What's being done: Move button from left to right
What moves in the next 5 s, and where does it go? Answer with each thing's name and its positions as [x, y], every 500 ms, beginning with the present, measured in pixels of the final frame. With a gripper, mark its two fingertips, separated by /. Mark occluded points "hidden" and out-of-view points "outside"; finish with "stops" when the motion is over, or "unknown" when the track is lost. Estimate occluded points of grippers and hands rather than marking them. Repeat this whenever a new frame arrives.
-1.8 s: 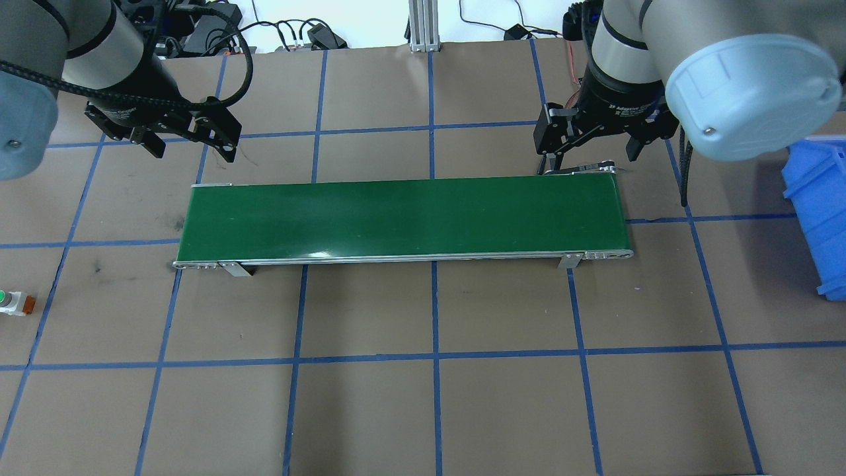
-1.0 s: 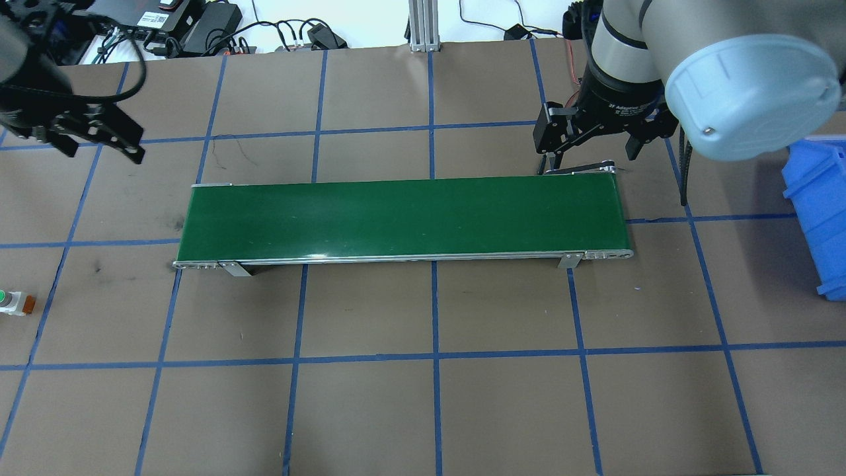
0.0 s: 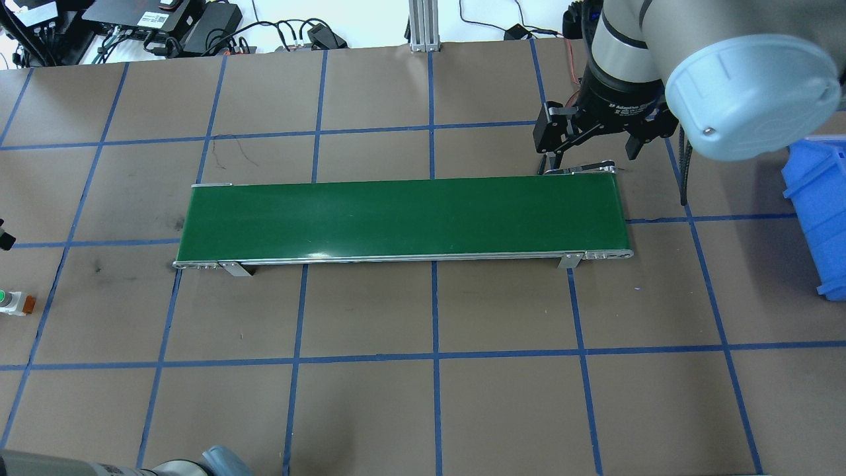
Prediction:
green push button with white and orange body: [15, 303] [15, 303] [15, 303] [15, 303] [15, 303] [15, 303] [10, 295] [8, 254] [44, 210] [152, 180] [183, 201]
robot's left gripper: outside/[9, 243] outside/[4, 272] outside/[16, 288] outside/[28, 296] outside/[29, 306] [15, 310]/[15, 310] [7, 306]/[7, 306] [1, 262]/[1, 262] [91, 194]/[91, 194] [160, 183]/[160, 183] [184, 207]/[184, 207]

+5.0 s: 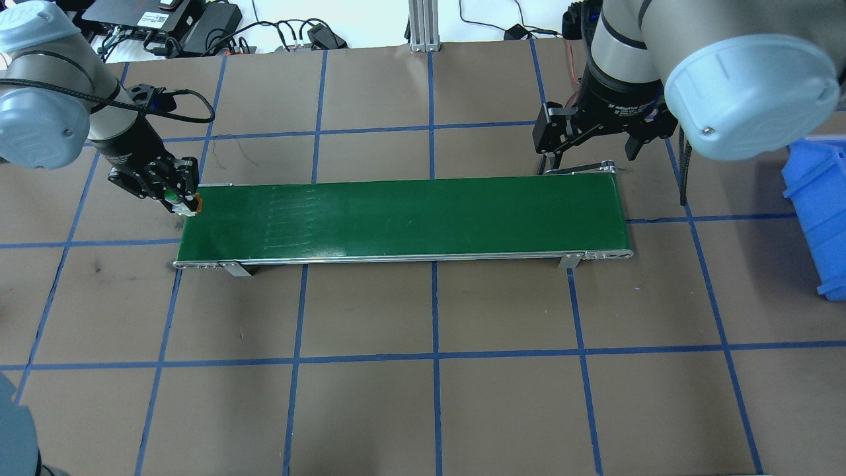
green push button with white and orange body: [184, 202] [194, 210] [203, 214] [221, 215] [244, 213] [272, 213] [303, 212] [333, 211] [362, 210] [390, 209] [420, 208]
robot's left gripper: [185, 207]/[185, 207] [196, 215]/[196, 215] [167, 217]/[215, 214] [186, 201]/[236, 200] [199, 185]/[255, 186] [188, 178]/[247, 179] [186, 177]/[246, 178] [187, 176]/[247, 178] [189, 175]/[249, 177] [190, 176]/[249, 178] [184, 171]/[244, 175]
robot's right gripper: [556, 162]/[626, 155] [551, 162]/[621, 155] [551, 162]/[620, 155] [551, 161]/[620, 155] [550, 162]/[620, 155] [551, 162]/[620, 155] [550, 159]/[619, 153] [551, 154]/[618, 150] [533, 157]/[590, 158] [526, 164]/[578, 164] [508, 160]/[559, 170]

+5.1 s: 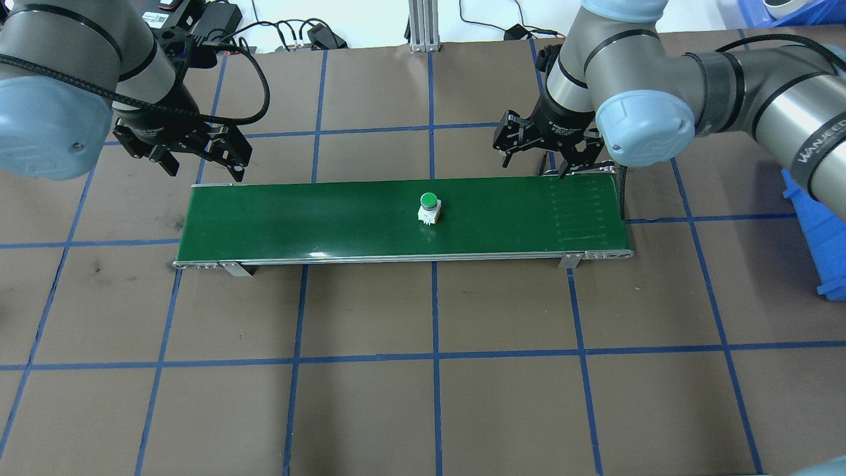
green push button with white and orange body: [430, 208] [451, 208] [490, 206] [523, 205] [549, 203] [596, 179] [707, 151] [804, 142] hidden hidden hidden
robot's left gripper: [179, 171]/[240, 176] [176, 173]/[237, 179] [167, 173]/[228, 181] [161, 186]/[223, 194] stops
robot's right gripper: [507, 162]/[558, 173] [504, 170]/[552, 189] [492, 174]/[537, 195] [502, 195]/[531, 206] [543, 207]/[543, 207] [586, 189]/[586, 189] [689, 149]/[689, 149] [835, 145]/[835, 145] outside outside outside

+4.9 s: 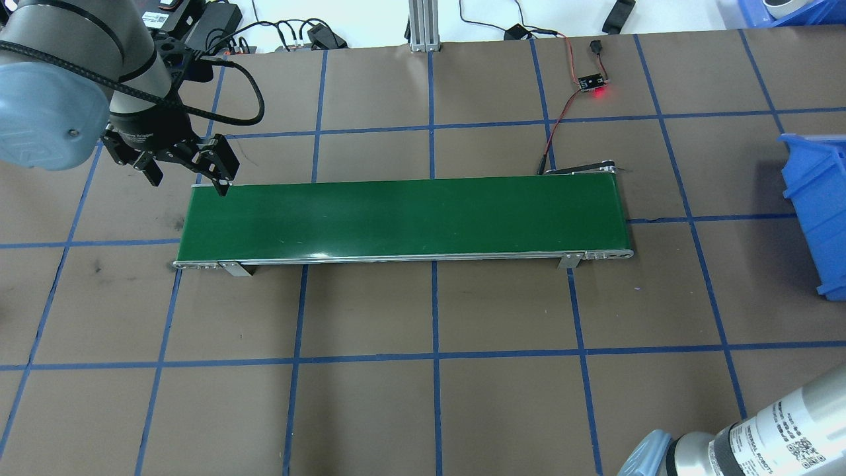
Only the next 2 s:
robot's left gripper: [161, 182]/[223, 191] [161, 182]/[223, 191] [160, 181]/[223, 189] [174, 178]/[235, 184] [179, 177]/[240, 183]
robot's right gripper: outside outside outside [776, 131]/[831, 94] [580, 145]/[644, 123]

